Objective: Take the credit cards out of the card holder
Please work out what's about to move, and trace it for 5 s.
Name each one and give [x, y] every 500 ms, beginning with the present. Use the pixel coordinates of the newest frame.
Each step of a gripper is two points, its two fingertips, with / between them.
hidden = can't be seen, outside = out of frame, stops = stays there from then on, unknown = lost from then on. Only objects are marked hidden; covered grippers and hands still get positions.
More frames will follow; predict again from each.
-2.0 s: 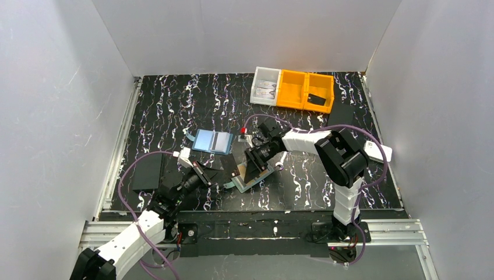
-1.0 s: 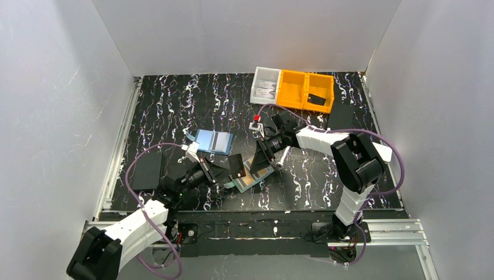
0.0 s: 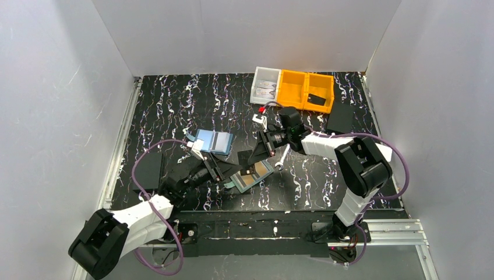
black credit card: [246, 162] [255, 150] [259, 145] [263, 142] [261, 146] [259, 161] [261, 176] [263, 180] [266, 176] [281, 143] [308, 94]
robot's left gripper: [236, 168]/[242, 166] [241, 165]/[247, 162] [260, 151]/[263, 148] [262, 148]/[263, 147] [257, 152]/[257, 151] [254, 170]/[255, 171] [251, 184]/[252, 185] [256, 185]/[257, 185] [257, 183]/[257, 183] [223, 153]/[239, 168] [214, 154]/[233, 164]
robot's right gripper: [248, 162]/[248, 162] [257, 150]/[257, 150] [259, 145]/[259, 145] [263, 141]/[263, 141] [265, 140]/[266, 143] [277, 160]/[274, 149] [275, 174]/[267, 163] [270, 179]/[262, 169] [264, 176]/[264, 176] [276, 152]/[276, 152] [320, 82]/[320, 82]

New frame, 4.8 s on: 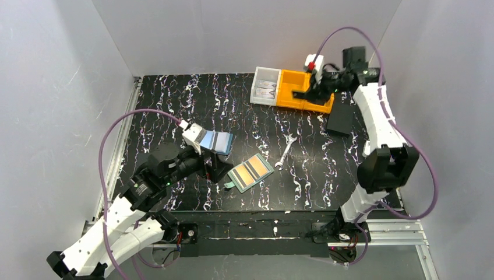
black credit card: [303, 95] [315, 91] [317, 95] [317, 97] stops
robot's left gripper: [215, 152]/[233, 164] [214, 152]/[233, 162] [215, 155]/[234, 162] [215, 155]/[234, 162] [216, 157]/[234, 163] [223, 171]/[237, 169] [228, 177]/[243, 173] [233, 179]/[250, 177] [236, 175]/[252, 173] [240, 177]/[256, 174] [245, 180]/[257, 176]
robot's right gripper: [304, 96]/[304, 96] [319, 89]/[319, 89] [320, 89]/[320, 89] [316, 99]/[317, 97] [319, 88]/[326, 83] [316, 110]/[323, 101] [307, 134]/[313, 124] [303, 145]/[310, 135] [303, 145]/[309, 135] [297, 151]/[303, 141] [277, 159]/[279, 156]

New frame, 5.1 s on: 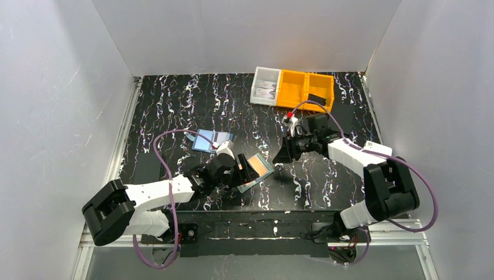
robot's left gripper: [246, 178]/[258, 175] [240, 178]/[251, 174] [236, 181]/[246, 177] [237, 182]/[246, 178] [237, 183]/[247, 179] [239, 182]/[248, 177] [239, 181]/[248, 176] [236, 183]/[245, 178] [240, 181]/[246, 177] stops
robot's right gripper: [272, 161]/[275, 159] [266, 167]/[269, 165] [261, 170]/[264, 168] [252, 173]/[254, 170] [252, 177]/[255, 174] stops

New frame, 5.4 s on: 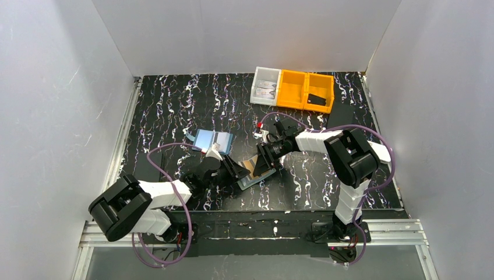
gold credit card: [249, 169] [251, 168] [251, 169] [253, 167] [254, 165] [257, 163] [259, 162] [257, 166] [258, 167] stops
green card holder: [252, 172] [252, 171] [252, 171] [252, 169] [252, 167] [253, 165] [256, 164] [254, 168] [254, 169] [249, 172] [241, 178]
robot's left gripper: [245, 174]/[249, 171] [248, 172]/[250, 170] [246, 174]/[247, 173] [243, 175]/[244, 174] [248, 169]/[249, 169] [252, 168]/[252, 168] [250, 167]/[251, 167] [246, 165]/[247, 165] [248, 166]/[249, 166] [241, 169]/[241, 168] [235, 174]/[236, 174]
robot's right gripper: [253, 174]/[257, 173] [253, 174]/[257, 173] [253, 174]/[257, 174] [256, 172]/[259, 171] [257, 168]/[258, 166] [257, 165]/[257, 164] [258, 164]/[258, 164] [258, 167]/[258, 167] [259, 168]/[259, 168] [259, 169]/[259, 169] [265, 168]/[265, 168]

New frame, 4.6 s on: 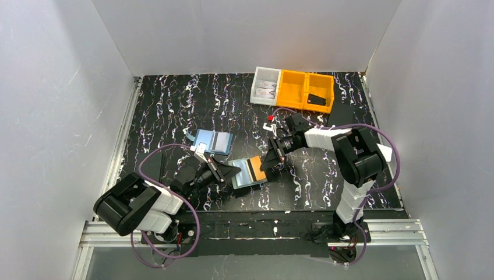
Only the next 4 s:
gold credit card: [258, 168] [262, 167] [266, 164] [270, 160] [273, 160] [275, 155] [275, 157] [270, 168] [265, 177]
green card holder: [248, 172] [240, 179] stops
robot's left gripper: [240, 168]/[240, 168] [233, 176]/[234, 176] [216, 181]/[223, 175] [224, 179]/[231, 169] [256, 166]/[260, 148] [268, 163]/[271, 149] [272, 156]/[273, 154] [262, 166]/[263, 166] [261, 178]/[262, 179]
robot's right gripper: [260, 169]/[260, 169] [266, 167]/[266, 167] [268, 163]/[268, 163] [274, 155]/[274, 155] [278, 158]/[278, 158] [279, 155]/[279, 155] [279, 160]/[279, 158] [281, 178]/[276, 159] [281, 183]/[274, 167]

